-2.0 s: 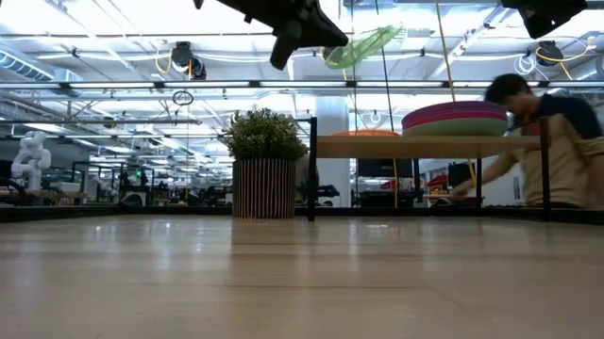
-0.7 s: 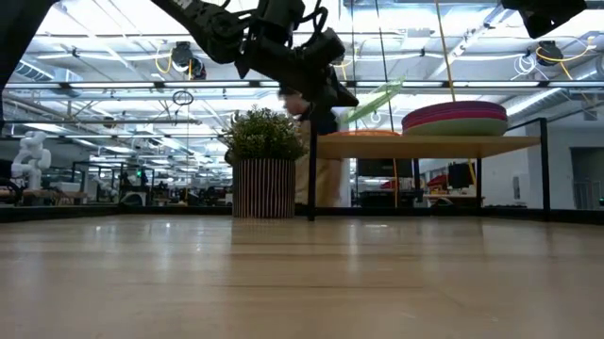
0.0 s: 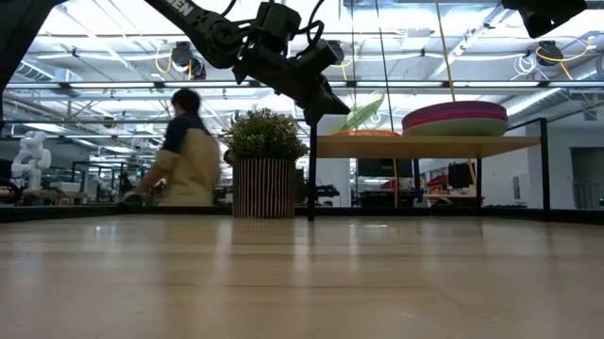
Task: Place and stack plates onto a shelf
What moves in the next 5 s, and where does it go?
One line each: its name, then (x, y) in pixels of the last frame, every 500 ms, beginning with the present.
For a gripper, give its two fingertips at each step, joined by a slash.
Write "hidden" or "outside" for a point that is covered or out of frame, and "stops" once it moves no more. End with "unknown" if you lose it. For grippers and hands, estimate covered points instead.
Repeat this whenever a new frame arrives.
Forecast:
translucent green plate: (359, 115) (359, 118) (362, 122) (362, 125) (362, 125) (362, 125) (362, 125) (364, 124) (364, 131) stops
robot's left gripper: (348, 108)/(348, 109) (347, 111)/(347, 113) (347, 111)/(348, 113) (350, 106)/(351, 107) (320, 61)/(320, 60) (318, 47)/(318, 46) (334, 66)/(335, 65) (341, 118)/(343, 119) (346, 109)/(346, 109) (318, 69)/(318, 69) (247, 28)/(247, 28)
robot's right gripper: outside outside outside outside/(508, 1) (503, 0)/(490, 13) (422, 76)/(423, 76) (393, 106)/(393, 106) (383, 106)/(383, 106) (392, 62)/(392, 62) (406, 56)/(406, 56) (434, 53)/(434, 53)

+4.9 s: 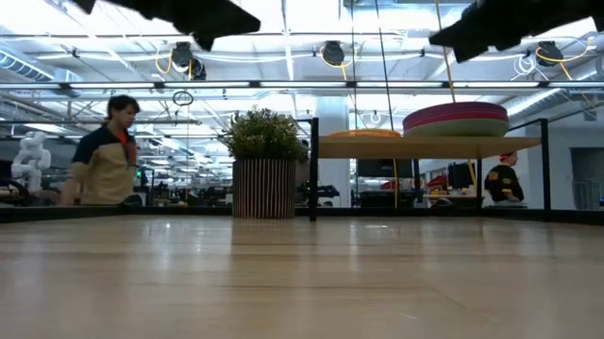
robot's left gripper: (261, 27)/(261, 27) (201, 67)/(201, 67) (180, 106)/(180, 106) (163, 117)/(163, 117) (159, 105)/(159, 105) (157, 101)/(157, 101) (157, 103)/(157, 103) (157, 104)/(157, 104) (157, 103)/(157, 103) (150, 85)/(149, 85) (136, 68)/(136, 68)
robot's right gripper: (429, 38)/(429, 38) (448, 93)/(448, 93) (465, 120)/(465, 120) (470, 127)/(470, 127) (477, 119)/(477, 119) (491, 96)/(491, 96) (498, 86)/(498, 86) (492, 92)/(492, 92) (491, 82)/(491, 82) (489, 63)/(489, 63) (489, 62)/(489, 62)

